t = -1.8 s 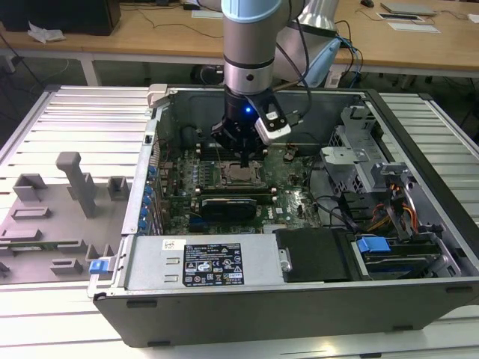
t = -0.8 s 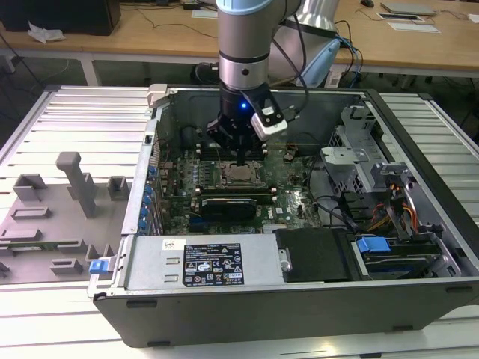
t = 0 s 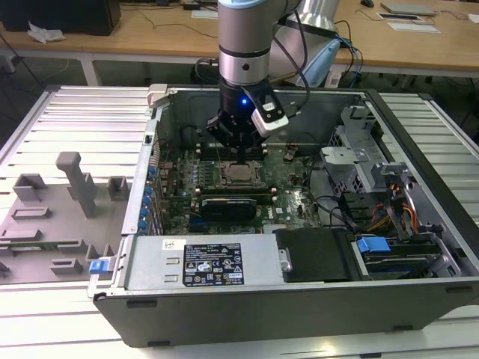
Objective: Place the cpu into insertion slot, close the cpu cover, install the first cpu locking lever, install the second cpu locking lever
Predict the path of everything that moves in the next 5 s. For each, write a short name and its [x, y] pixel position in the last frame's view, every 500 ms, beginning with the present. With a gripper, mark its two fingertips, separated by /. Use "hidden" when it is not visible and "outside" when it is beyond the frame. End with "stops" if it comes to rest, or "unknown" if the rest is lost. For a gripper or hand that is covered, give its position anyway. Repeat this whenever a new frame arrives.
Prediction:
gripper: [241, 160]/[241, 160] [241, 160]/[241, 160] [241, 160]/[241, 160] [241, 160]/[241, 160] [233, 160]/[233, 160] [226, 160]/[225, 160] [218, 160]/[218, 160] [212, 160]/[212, 160] [213, 157]/[212, 157] [213, 153]/[213, 153] [213, 152]/[213, 152]

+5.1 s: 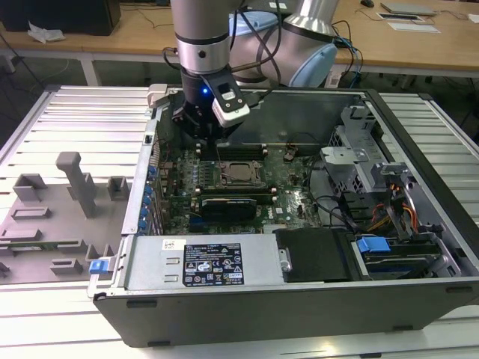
thin metal CPU locking lever: [217, 150] [217, 150] [217, 150] [217, 150] [217, 150] [217, 149] [219, 149] [231, 154] [236, 156] stops
gripper: [213, 152]/[212, 152] [211, 150]/[211, 150] [209, 150]/[209, 150] [209, 149]/[208, 149] [209, 144]/[208, 144] [209, 141]/[208, 141] [211, 140]/[211, 140] [226, 141]/[226, 141] [232, 142]/[232, 142] [235, 142]/[235, 142] [238, 143]/[238, 143]

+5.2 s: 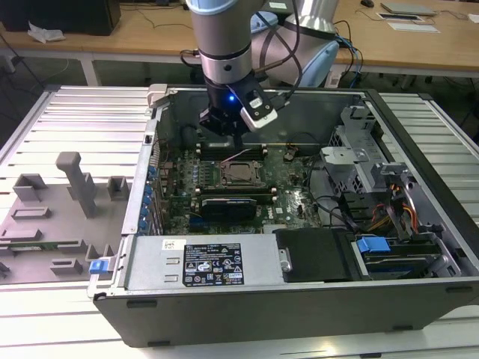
gripper: [238, 144]/[238, 144] [239, 146]/[238, 146] [239, 147]/[238, 147] [240, 150]/[240, 150] [241, 151]/[241, 151] stops

